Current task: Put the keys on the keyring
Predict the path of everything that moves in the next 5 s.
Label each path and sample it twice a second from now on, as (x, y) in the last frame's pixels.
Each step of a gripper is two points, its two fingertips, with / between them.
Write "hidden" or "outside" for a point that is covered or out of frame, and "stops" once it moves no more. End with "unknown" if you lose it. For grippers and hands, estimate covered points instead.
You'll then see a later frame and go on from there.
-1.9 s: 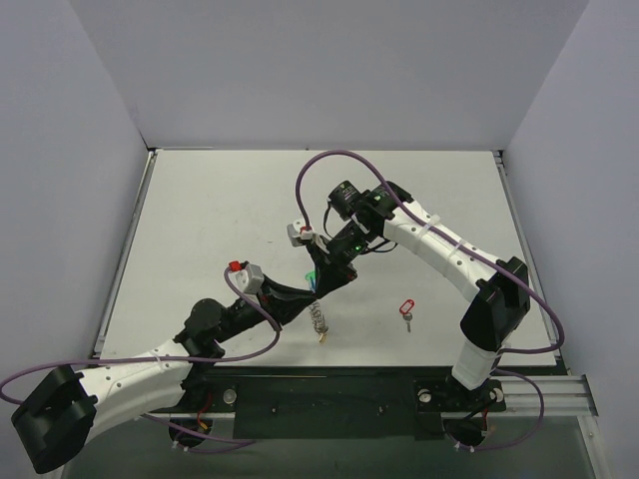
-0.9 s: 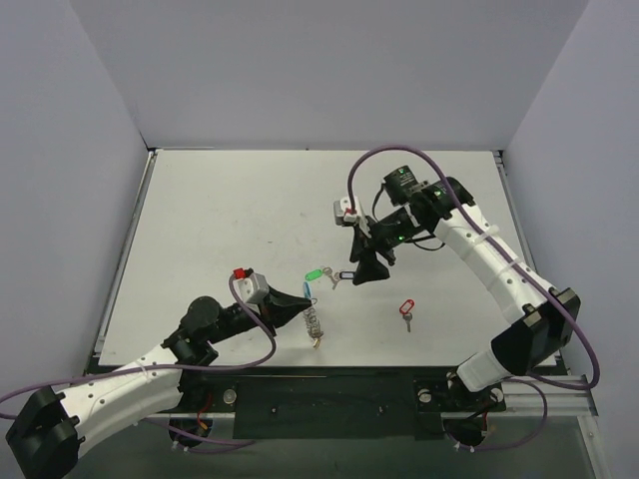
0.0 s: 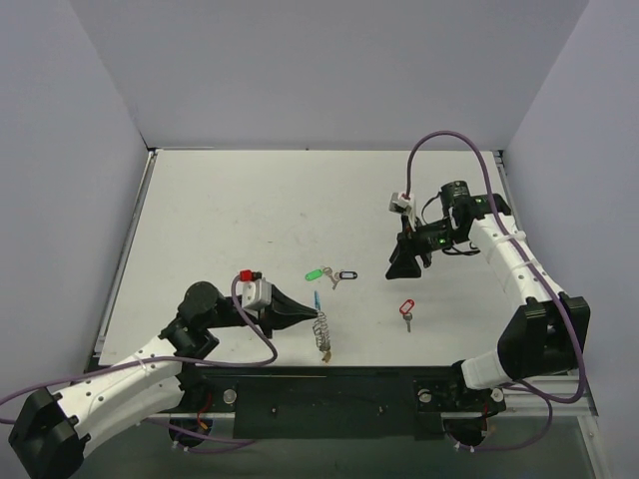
wire keyring with blue handle: (321, 326) (296, 282) (288, 295) (285, 289) (283, 285) (283, 293) stops
robot's left gripper: (316, 313)/(316, 313) (291, 268)/(291, 268) (282, 274)/(282, 274) (280, 274)/(280, 274) stops
robot's right gripper: (387, 275)/(390, 261) (409, 285)/(419, 274) (417, 308)/(418, 292) (410, 290)/(418, 269) (420, 240)/(452, 230) (425, 241)/(457, 233) (401, 292)/(415, 264) (409, 309)/(417, 278) (413, 316)/(412, 290) (413, 318)/(410, 303) (409, 316)/(407, 304)

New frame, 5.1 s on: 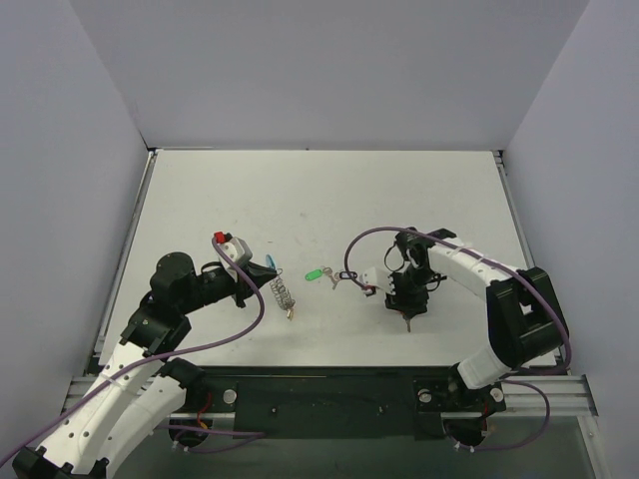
wire keyring with blue handle: (281, 288) (284, 292) (284, 292) (281, 287) (282, 289) (284, 288) (285, 287) (287, 285) (288, 283) (295, 274) (300, 282)
key with red tag: (406, 314) (406, 314) (406, 314) (406, 315) (406, 316) (407, 307) (409, 291) (412, 275) (412, 239) (364, 258) (345, 287)
robot's left gripper: (275, 272)/(275, 272) (275, 272)/(275, 272) (275, 272)/(275, 272) (275, 272)/(275, 272) (275, 272)/(275, 272) (276, 272)/(276, 272) (283, 267)/(283, 267) (281, 266)/(281, 266) (283, 265)/(283, 265) (289, 252)/(289, 252) (295, 263)/(295, 263)
robot's right gripper: (408, 316)/(406, 304) (406, 315)/(405, 305) (406, 316)/(404, 309) (405, 315)/(405, 310) (405, 314)/(405, 312) (402, 286)/(403, 284) (412, 289)/(411, 286) (422, 280)/(422, 277) (413, 230)/(413, 227) (369, 252)/(368, 249) (345, 282)/(344, 279)

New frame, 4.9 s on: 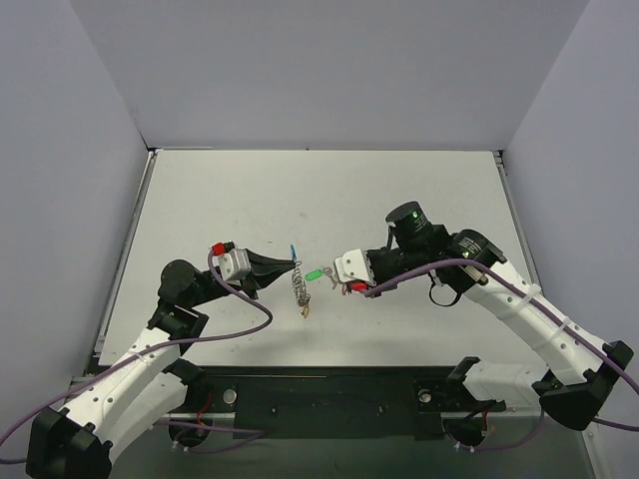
key with red tag: (345, 287) hidden (327, 278) (321, 279) stops
robot's left gripper: (295, 263)/(295, 263) (297, 265)/(297, 265) (301, 270)/(301, 270) (305, 274)/(305, 274) stops
robot's right gripper: (348, 283)/(347, 280) (336, 278)/(335, 274) (329, 273)/(329, 269) (319, 270)/(319, 267) stops

